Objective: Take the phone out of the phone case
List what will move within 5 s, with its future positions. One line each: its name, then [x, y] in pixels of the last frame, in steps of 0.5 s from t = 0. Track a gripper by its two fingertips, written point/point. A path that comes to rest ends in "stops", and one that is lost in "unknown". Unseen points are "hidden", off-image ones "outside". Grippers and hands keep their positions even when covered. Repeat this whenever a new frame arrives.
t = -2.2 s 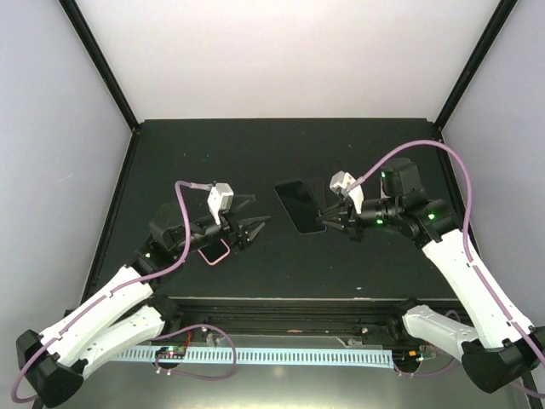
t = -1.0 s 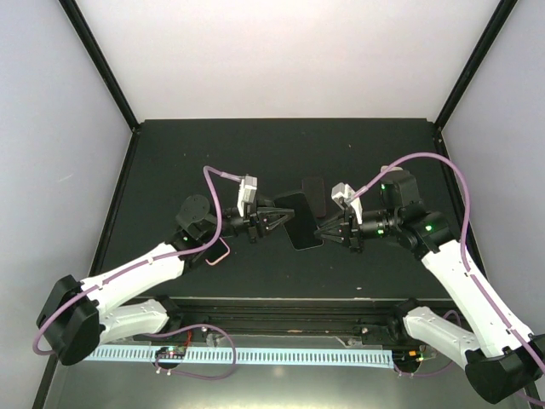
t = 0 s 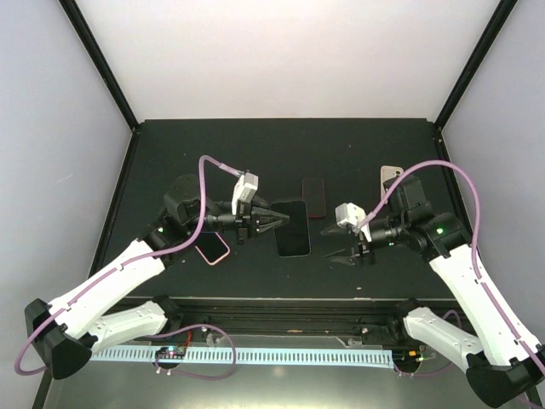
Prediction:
silver-edged black phone: [291, 228] [293, 232] [295, 231] [295, 232] [294, 229] [291, 225] [289, 218] [288, 215] [291, 208] [289, 204] [287, 203]
black phone case: [291, 228] [293, 232] [295, 231] [295, 232] [294, 229] [291, 225] [289, 218] [288, 215] [291, 208] [289, 204] [287, 203]
left gripper: [290, 219]/[284, 215] [291, 222]/[285, 217] [294, 221]/[288, 216] [295, 222]/[289, 218] [294, 218]/[288, 214] [292, 212]/[286, 210] [289, 206]/[283, 204] [285, 203]/[280, 202] [289, 196]/[283, 196] [283, 194]/[278, 193] [271, 197]/[268, 195]
right gripper: [324, 257]/[321, 233] [317, 259]/[313, 241] [313, 260]/[314, 245] [312, 261]/[315, 249] [309, 258]/[313, 245] [306, 253]/[309, 240] [306, 238]/[308, 225] [307, 232]/[307, 219] [307, 220]/[308, 212] [304, 215]/[306, 210] [302, 216]/[303, 211]

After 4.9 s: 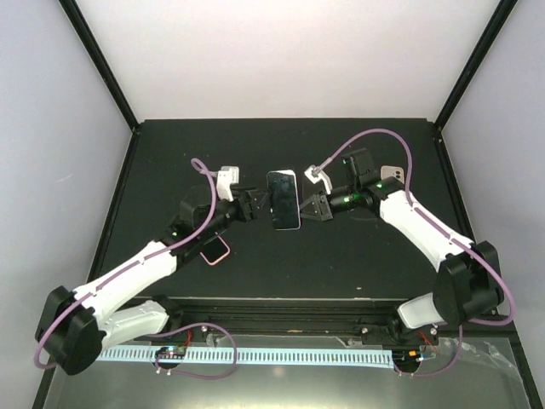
silver-edged black phone: [284, 200] [310, 218] [347, 225] [347, 227] [350, 227] [352, 225] [346, 223] [341, 222] [332, 216] [319, 205] [296, 194]
black phone case: [284, 200] [311, 218] [349, 225] [350, 227] [353, 226] [353, 225] [348, 222] [346, 221] [351, 218] [361, 213] [369, 200]
left gripper: [271, 194]/[268, 192] [276, 214]/[269, 218] [314, 240]/[308, 245] [350, 239]/[344, 237] [354, 237]/[348, 235] [356, 232]/[350, 230] [348, 230]/[342, 228] [341, 227]/[335, 225] [331, 223]/[325, 220] [317, 216]/[311, 213] [294, 208]/[288, 205]
right gripper: [299, 214]/[301, 209] [320, 228]/[322, 223] [355, 233]/[356, 228] [354, 234]/[357, 228] [357, 233]/[359, 227] [359, 232]/[360, 226] [354, 228]/[357, 223] [353, 227]/[356, 222] [358, 225]/[360, 220] [365, 222]/[368, 218] [372, 213]/[374, 209]

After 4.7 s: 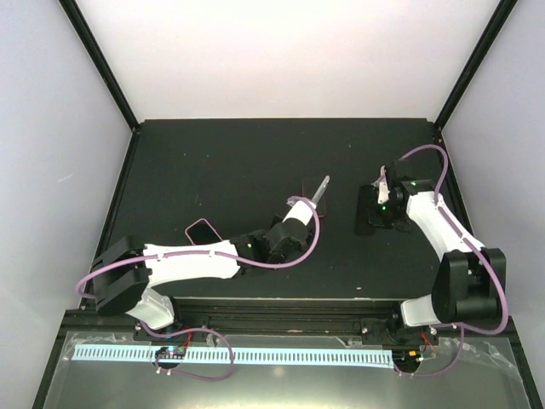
silver-edged black phone: [313, 199] [291, 193] [287, 195] [286, 197] stops
black phone case: [366, 210] [371, 193] [372, 187] [371, 188] [368, 188] [362, 178] [366, 174] [361, 187] [366, 185] stops
left gripper: [310, 212]/[304, 210] [290, 207]/[284, 204] [290, 209]/[284, 206] [290, 210]/[285, 207] [289, 211]/[283, 208] [287, 215]/[270, 210] [285, 256]/[275, 246] [281, 259]/[272, 248] [278, 258]/[270, 247] [272, 253]/[261, 248] [245, 243]/[224, 252]
right gripper: [369, 221]/[371, 216] [374, 208]/[375, 204] [374, 204]/[376, 200] [373, 204]/[375, 200] [372, 202]/[374, 198] [369, 190]/[371, 186] [374, 181]/[375, 177] [369, 193]/[371, 188] [376, 191]/[376, 183] [381, 190]/[381, 179] [378, 195]/[374, 182]

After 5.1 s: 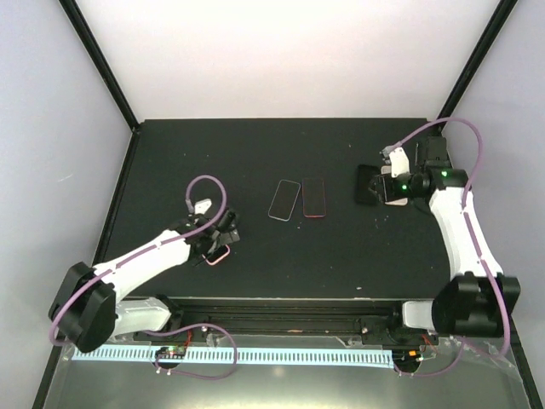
phone in pink case: [208, 242] [208, 242] [208, 242] [209, 242] [216, 239] [254, 223] [272, 213] [279, 206] [279, 202] [291, 198] [299, 208]
left gripper: [234, 239]/[208, 254] [225, 228]/[192, 248] [222, 221]/[183, 244] [223, 223]/[186, 243] [229, 223]/[196, 239] [265, 216]/[241, 226] [282, 211]/[261, 219] [288, 206]/[269, 215] [282, 200]/[269, 211] [273, 199]/[266, 215] [281, 217]/[267, 203]
right gripper: [376, 197]/[370, 184] [370, 213]/[357, 198] [367, 224]/[350, 207] [366, 225]/[349, 210] [364, 226]/[347, 211] [354, 224]/[337, 213] [324, 220]/[316, 209] [298, 217]/[299, 208] [296, 215]/[299, 210] [306, 213]/[310, 209] [315, 225]/[319, 221]

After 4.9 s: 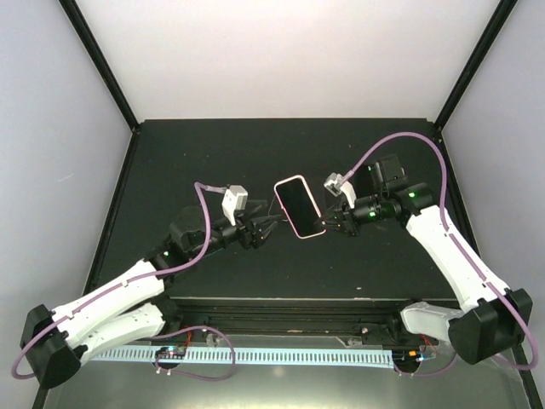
phone in pink case: [300, 207] [299, 212] [299, 215] [300, 215] [299, 215] [298, 215] [296, 224] [293, 230] stops
left gripper: [283, 217]/[267, 203] [277, 216]/[269, 202] [276, 217]/[272, 203] [284, 218]/[277, 206] [293, 215]/[283, 207] [297, 213]/[289, 209] [295, 221]/[288, 217] [293, 227]/[286, 223] stops
right gripper: [315, 224]/[319, 220] [315, 229]/[319, 224] [315, 232]/[319, 227] [316, 232]/[320, 227] [314, 232]/[318, 227] [314, 231]/[318, 225] [318, 238]/[319, 224] [318, 255]/[318, 239] [314, 262]/[316, 248] [312, 263]/[315, 250] [308, 261]/[313, 250]

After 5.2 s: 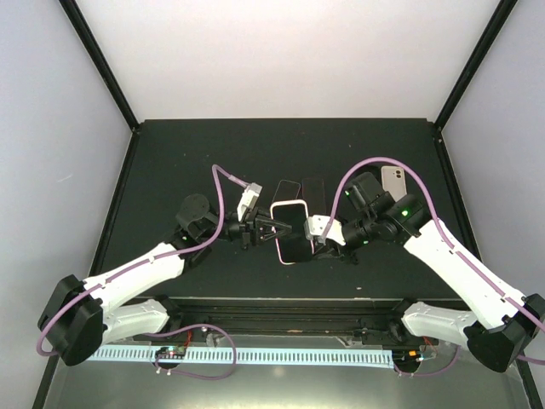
phone in pink case: [292, 232] [290, 215] [288, 212] [290, 211] [292, 209] [293, 201] [310, 196] [337, 211] [349, 221] stops
left gripper: [292, 228]/[285, 224] [289, 212]/[283, 211] [288, 210]/[282, 208] [289, 208]/[283, 206] [290, 206]/[284, 205] [292, 196]/[284, 194] [287, 196]/[276, 192] [310, 222]/[299, 223] [328, 241]/[320, 249] [342, 241]/[335, 244] [351, 239]/[344, 238]
right gripper: [306, 260]/[311, 250] [307, 238]/[312, 231] [310, 229]/[313, 221] [311, 227]/[313, 218] [313, 224]/[313, 215] [313, 215]/[313, 207] [325, 210]/[326, 204] [345, 223]/[347, 219] [355, 232]/[358, 228] stops

